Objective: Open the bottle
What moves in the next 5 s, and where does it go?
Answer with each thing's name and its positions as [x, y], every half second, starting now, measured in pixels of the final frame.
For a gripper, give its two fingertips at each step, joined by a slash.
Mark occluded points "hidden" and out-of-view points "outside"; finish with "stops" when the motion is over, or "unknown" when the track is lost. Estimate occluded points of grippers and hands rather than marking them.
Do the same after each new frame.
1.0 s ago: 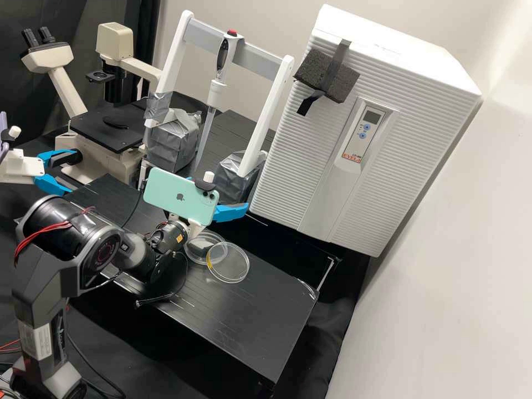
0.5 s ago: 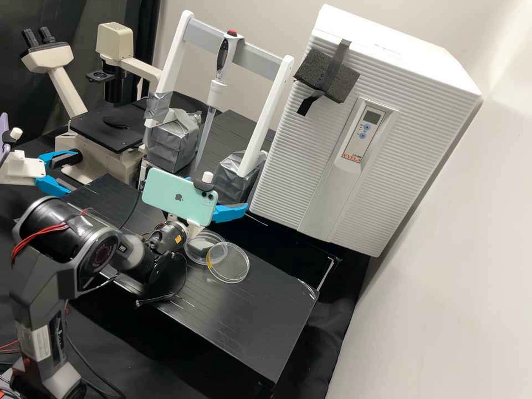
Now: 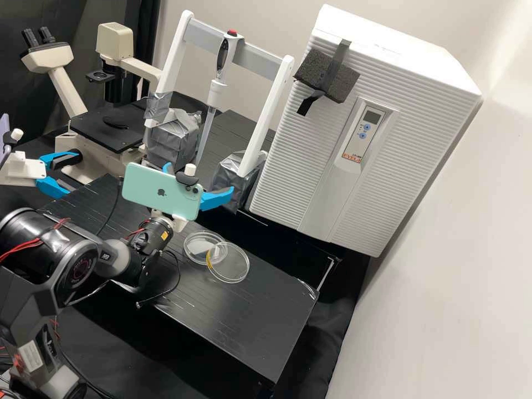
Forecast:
robot's right gripper: [237, 194]/[166, 165] [222, 201]/[151, 178] [201, 188]/[183, 182] [201, 187]/[183, 180] [199, 186]/[180, 180] [192, 180]/[174, 174] [194, 170]/[174, 164] [152, 184]/[129, 182] [154, 196]/[132, 194] [179, 203]/[94, 198] [185, 187]/[100, 177]

